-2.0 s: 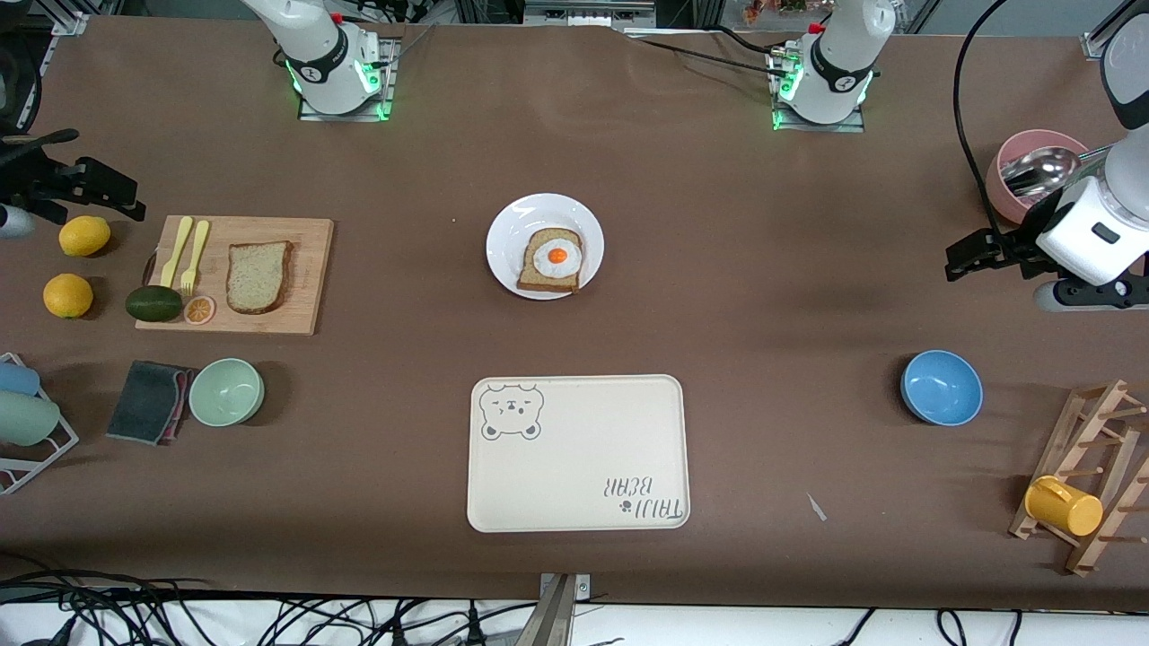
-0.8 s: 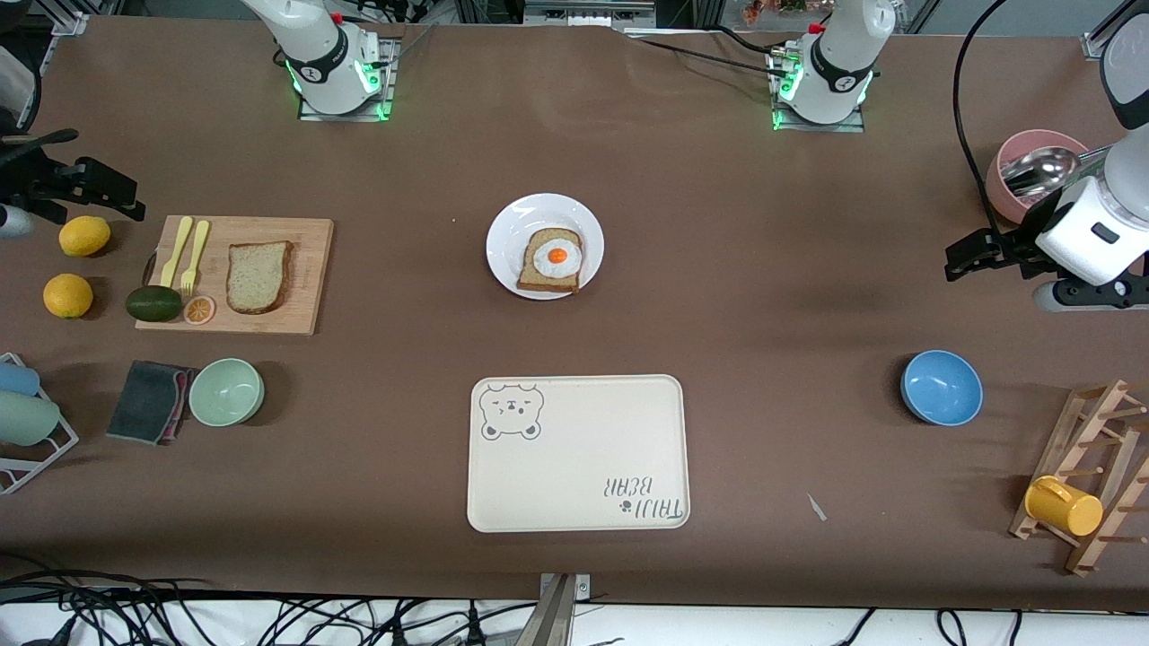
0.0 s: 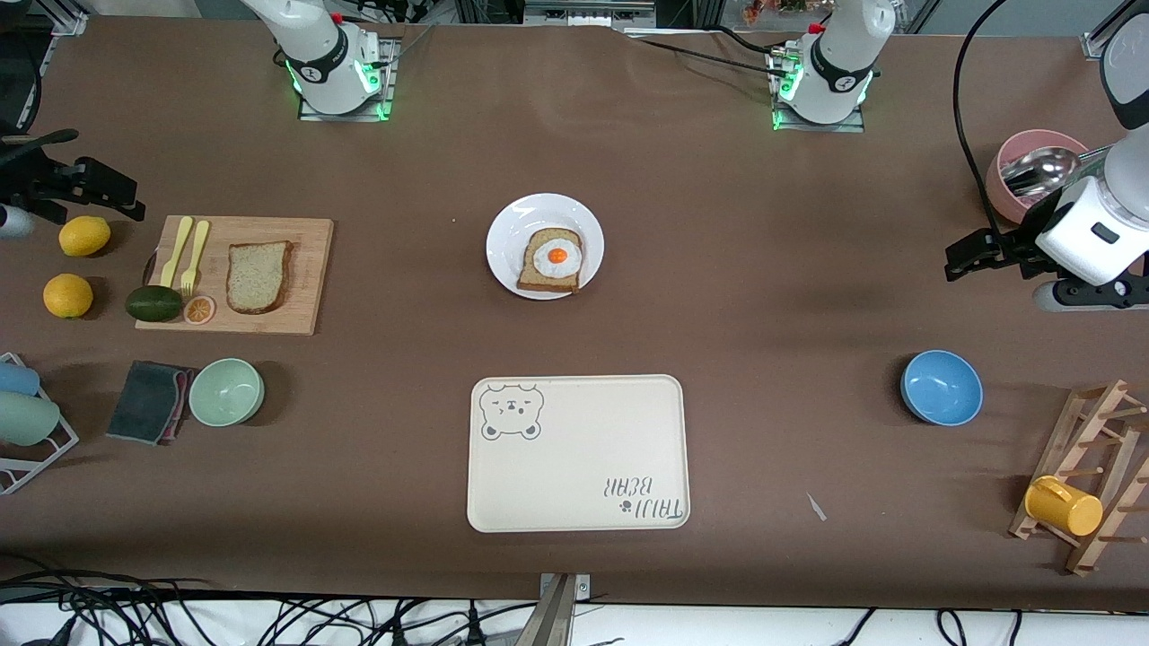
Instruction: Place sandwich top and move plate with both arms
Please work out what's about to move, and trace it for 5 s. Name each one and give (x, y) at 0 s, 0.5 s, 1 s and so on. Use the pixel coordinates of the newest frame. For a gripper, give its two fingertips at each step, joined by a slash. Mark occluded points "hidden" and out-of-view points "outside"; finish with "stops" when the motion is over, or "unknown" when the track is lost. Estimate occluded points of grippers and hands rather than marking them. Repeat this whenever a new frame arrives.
robot's right gripper: (67, 217)/(139, 214) (67, 217)/(139, 214) (65, 217)/(138, 214) (65, 217)/(138, 214) (65, 217)/(138, 214) (65, 217)/(138, 214) (72, 219)/(143, 216) (120, 245)/(183, 245) (191, 283)/(245, 290) (237, 291)/(284, 306) (253, 294)/(289, 306)

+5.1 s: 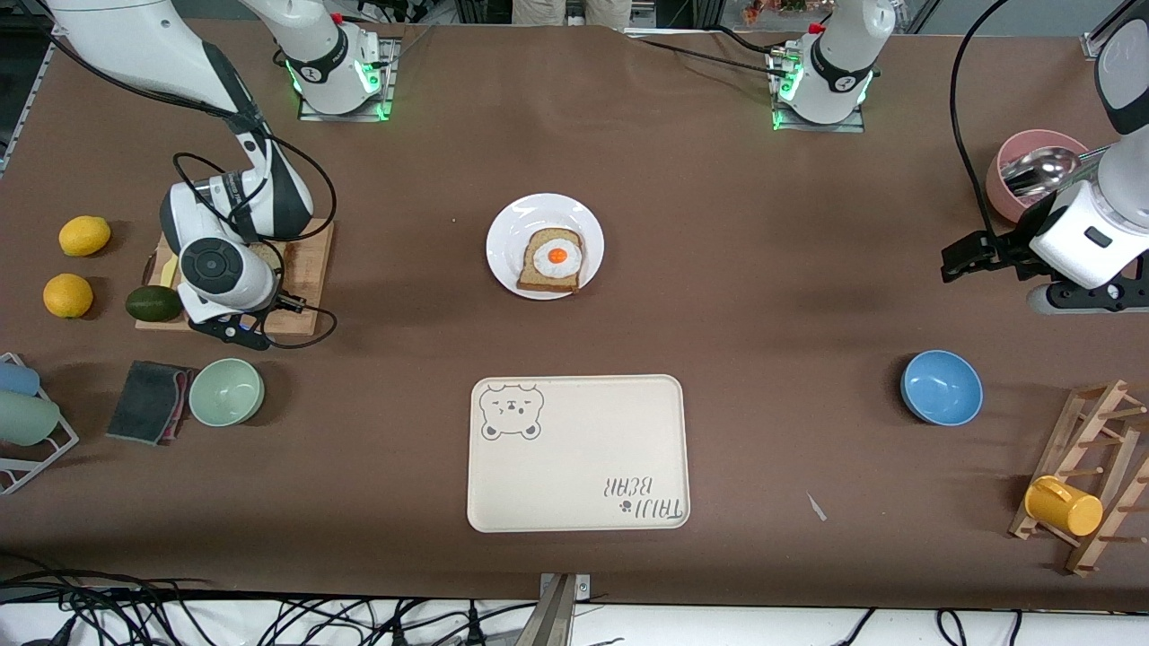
robot's left gripper: (946, 275)/(1015, 273) (946, 275)/(1014, 274) (938, 275)/(1007, 274) (940, 276)/(1008, 275) (939, 276)/(1008, 275) (938, 276)/(1007, 275) (938, 276)/(1007, 275) (935, 277)/(1004, 276) (933, 279)/(1001, 278) (913, 278)/(977, 279) (861, 278)/(915, 281)
robot's right gripper: (254, 294)/(289, 306) (270, 300)/(276, 302) (265, 303)/(269, 304) (279, 296)/(282, 297) (394, 271)/(397, 272) (514, 259)/(516, 261) (547, 260)/(549, 262) (557, 263)/(562, 267) (524, 264)/(559, 287) (399, 288)/(452, 309) (243, 295)/(301, 297)

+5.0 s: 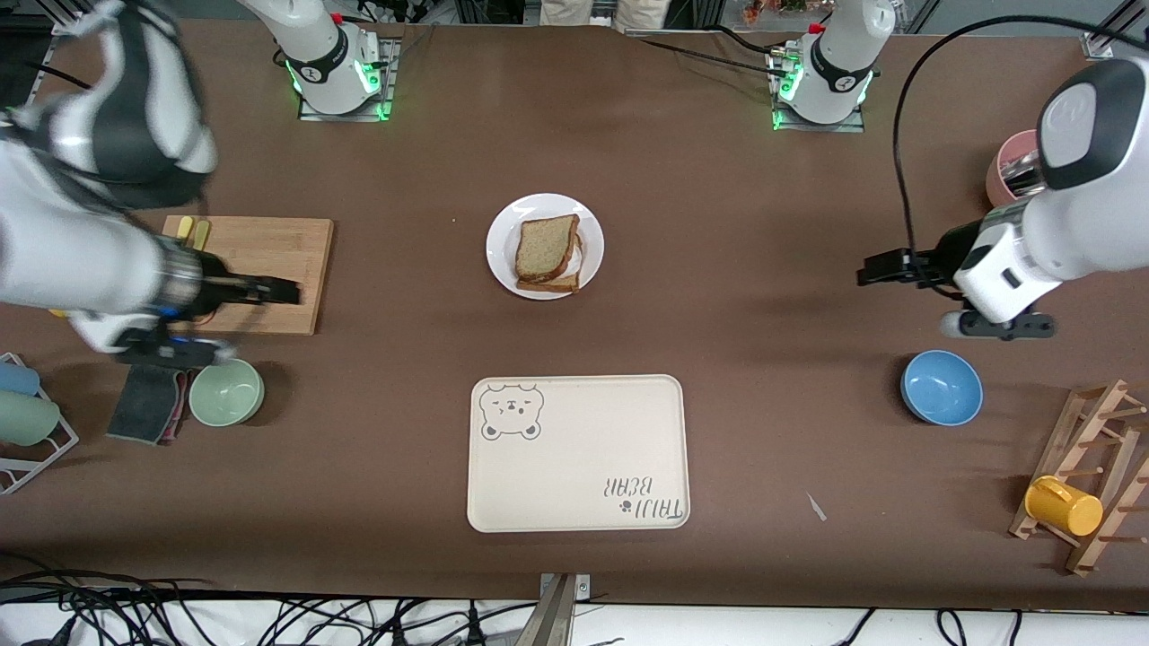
robot's left gripper: (863, 278)/(918, 281) (795, 279)/(834, 284) (791, 287)/(810, 299) (765, 306)/(774, 317) (731, 312)/(741, 322) (727, 314)/(738, 324) (760, 320)/(767, 331) (744, 263)/(748, 280) (654, 264)/(668, 280) (607, 258)/(626, 271) (599, 254)/(620, 267)
robot's right gripper: (247, 296)/(306, 298) (87, 247)/(154, 240) (61, 231)/(136, 227) (55, 235)/(125, 233) stops

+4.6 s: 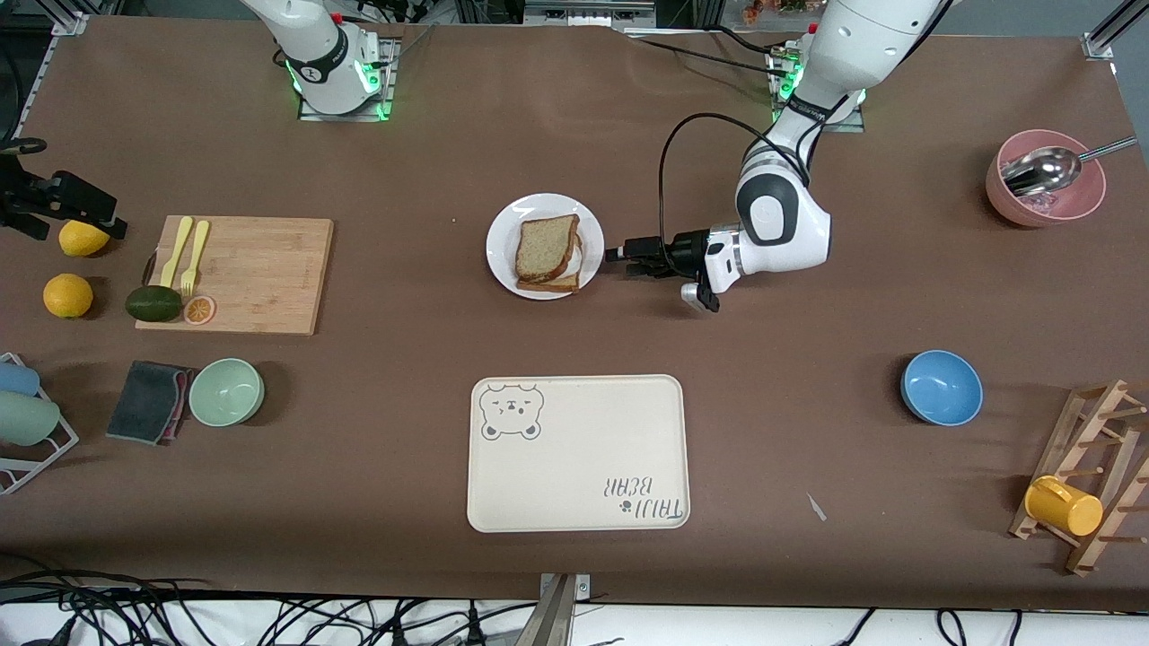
plain bread slice: (548, 248) (548, 248) (548, 248) (548, 248) (548, 248) (548, 248) (547, 248) (542, 248) (543, 252) (553, 269) (563, 296)
white plate: (544, 246) (544, 246) (544, 246) (544, 246) (544, 246) (544, 246) (544, 246) (542, 248) (543, 250) (553, 269) (563, 294)
bread slice with fried egg: (551, 260) (551, 260) (551, 260) (551, 260) (551, 260) (551, 260) (551, 260) (549, 262) (550, 265) (560, 283) (571, 309)
robot's left gripper: (606, 257)/(625, 270) (594, 251)/(616, 263) (580, 243)/(602, 258) (579, 246)/(598, 259) (580, 247)/(593, 257) (582, 249)/(591, 256) (583, 251)/(589, 255) (585, 253)/(586, 254) (586, 255)/(587, 256) (595, 270)/(596, 271) (608, 296)/(610, 297)

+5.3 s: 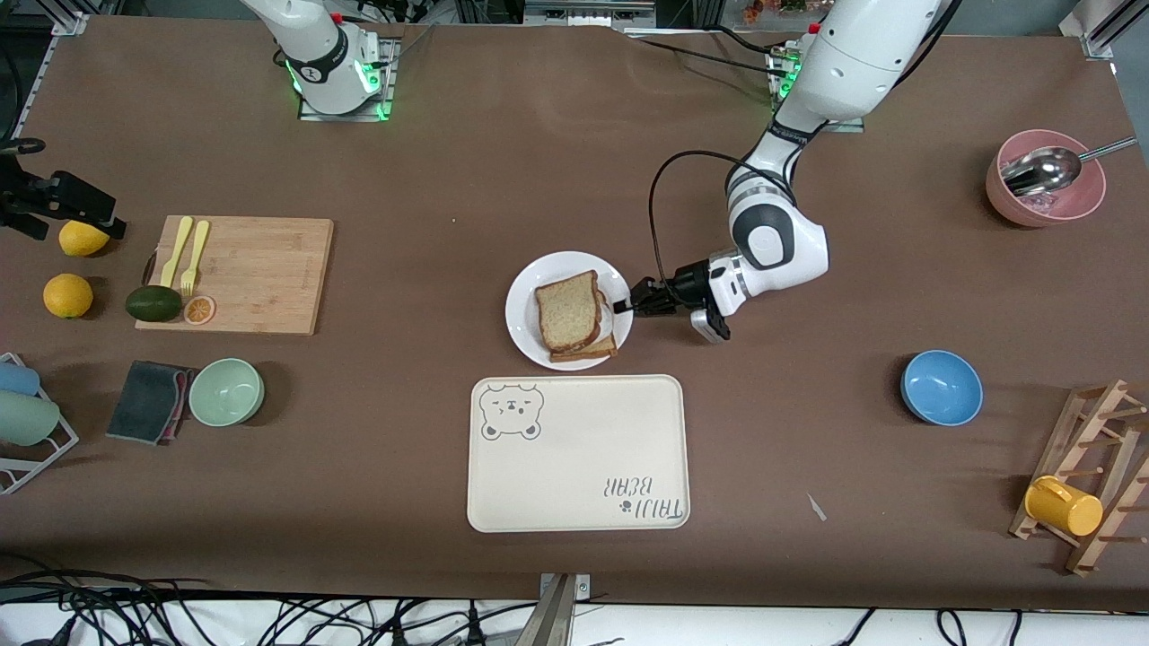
plain bread slice: (569, 310) (583, 357) (592, 394) (598, 422) (604, 450) (599, 459) stops
white plate: (569, 310) (583, 356) (592, 391) (598, 418) (604, 445) (599, 454) stops
bread slice with fried egg: (578, 325) (594, 371) (605, 408) (611, 435) (618, 463) stops
robot's left gripper: (615, 310)/(615, 311) (632, 349)/(633, 350) (644, 392)/(645, 393) (651, 424)/(652, 424) (651, 437)/(652, 436) (641, 437)/(642, 437) (636, 441)/(650, 437) (642, 444)/(661, 439) (643, 443)/(667, 434) (649, 434)/(678, 427) (704, 422)/(739, 421)

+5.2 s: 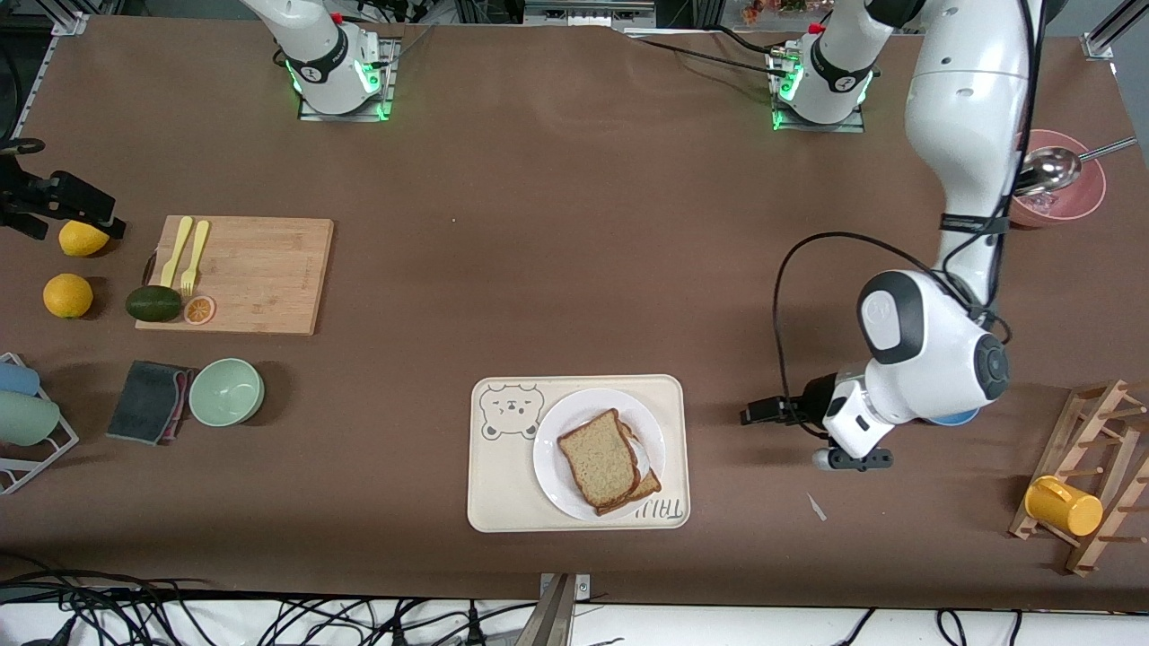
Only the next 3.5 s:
robot's left gripper: (739, 418)/(779, 419) (855, 384)/(908, 389) (952, 318)/(1020, 323) (958, 298)/(1027, 300) stops

